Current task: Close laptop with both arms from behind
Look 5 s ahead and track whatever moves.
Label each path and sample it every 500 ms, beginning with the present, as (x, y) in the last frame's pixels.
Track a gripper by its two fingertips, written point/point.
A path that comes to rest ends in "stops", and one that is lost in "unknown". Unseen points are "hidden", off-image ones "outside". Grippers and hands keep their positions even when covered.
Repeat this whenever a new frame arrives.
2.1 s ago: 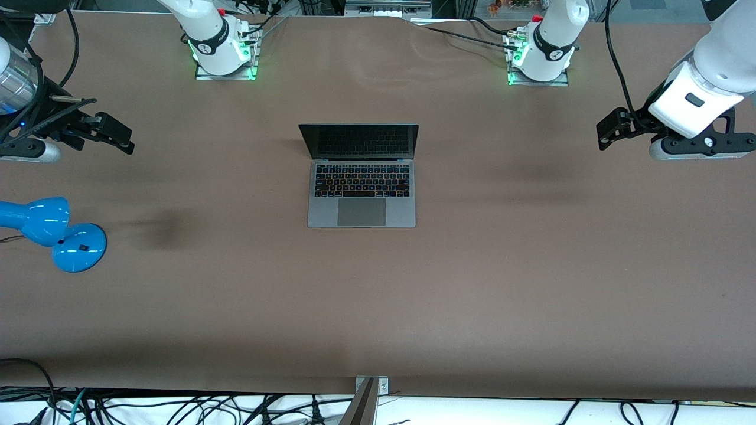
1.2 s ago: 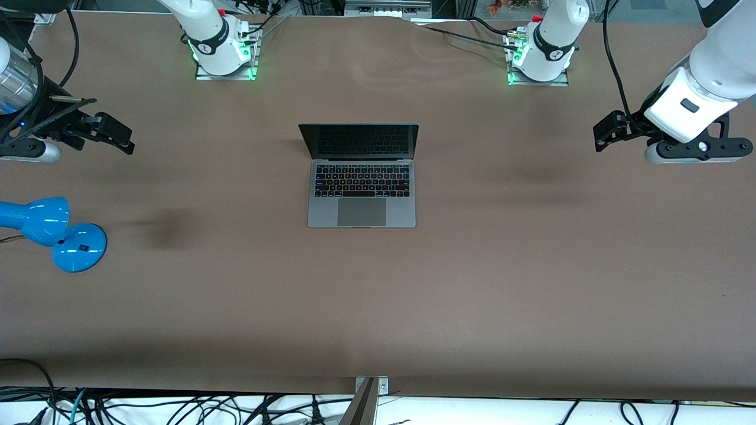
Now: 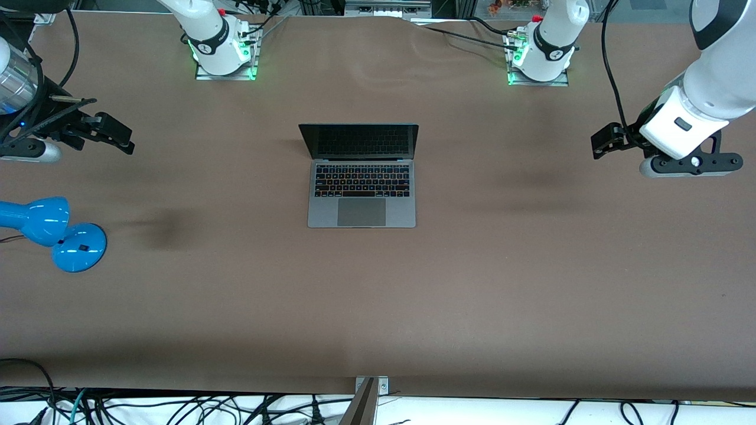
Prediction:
silver laptop: (360, 176) (360, 176) (360, 176) (360, 176) (360, 176) (360, 176) (360, 176) (360, 176) (360, 178) (361, 188) (361, 192)
robot's left gripper: (596, 154)/(643, 152) (580, 151)/(626, 152) (523, 129)/(569, 130) (459, 102)/(502, 102) (412, 88)/(452, 85) (393, 108)/(426, 104) (406, 106)/(413, 105) (404, 110)/(404, 110) (397, 123)/(397, 123) (398, 139)/(398, 139) (397, 161)/(398, 161)
robot's right gripper: (84, 146)/(130, 150) (84, 146)/(130, 150) (117, 133)/(161, 134) (184, 118)/(226, 111) (235, 108)/(274, 103) (294, 99)/(316, 97) (313, 97)/(313, 97) (309, 103)/(309, 103) (310, 123)/(310, 123) (310, 146)/(310, 146) (309, 173)/(309, 173)

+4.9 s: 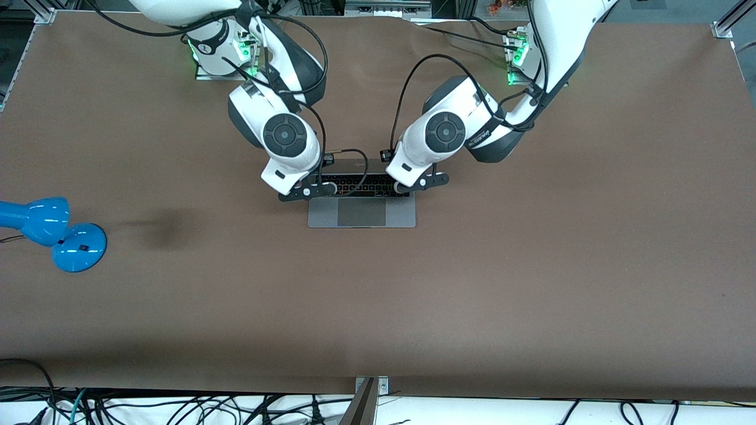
robot's left gripper: (397, 155)/(397, 155) (399, 168)/(399, 168) (403, 184)/(403, 184) (404, 194)/(404, 194) (400, 197)/(406, 196) (394, 204)/(420, 199) (428, 181)/(465, 177) (501, 158)/(544, 158) (587, 138)/(633, 137) (613, 118)/(657, 119) (628, 111)/(676, 112)
robot's right gripper: (310, 167)/(310, 166) (310, 192)/(310, 192) (306, 207)/(306, 207) (309, 214)/(309, 214) (307, 221)/(311, 221) (263, 222)/(293, 221) (205, 211)/(242, 216) (132, 208)/(173, 211) (61, 173)/(108, 176) (36, 128)/(86, 133) (48, 131)/(96, 136)

